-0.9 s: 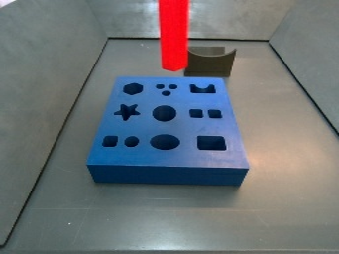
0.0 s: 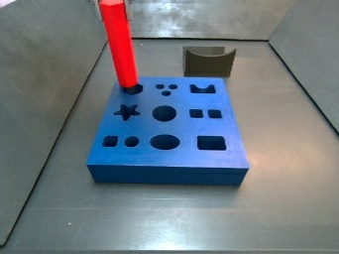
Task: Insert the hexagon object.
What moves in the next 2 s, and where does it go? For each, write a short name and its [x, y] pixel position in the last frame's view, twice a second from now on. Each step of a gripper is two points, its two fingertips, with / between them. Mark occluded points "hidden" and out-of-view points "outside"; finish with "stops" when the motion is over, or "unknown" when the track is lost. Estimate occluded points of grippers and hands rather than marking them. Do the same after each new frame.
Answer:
red hexagonal peg: [120, 46] [124, 49] [128, 51] [124, 57] [127, 71]
robot gripper: [103, 21]/[129, 20] [107, 25]/[133, 24] [110, 27]/[137, 26] [106, 35]/[133, 33] [110, 51]/[135, 49]

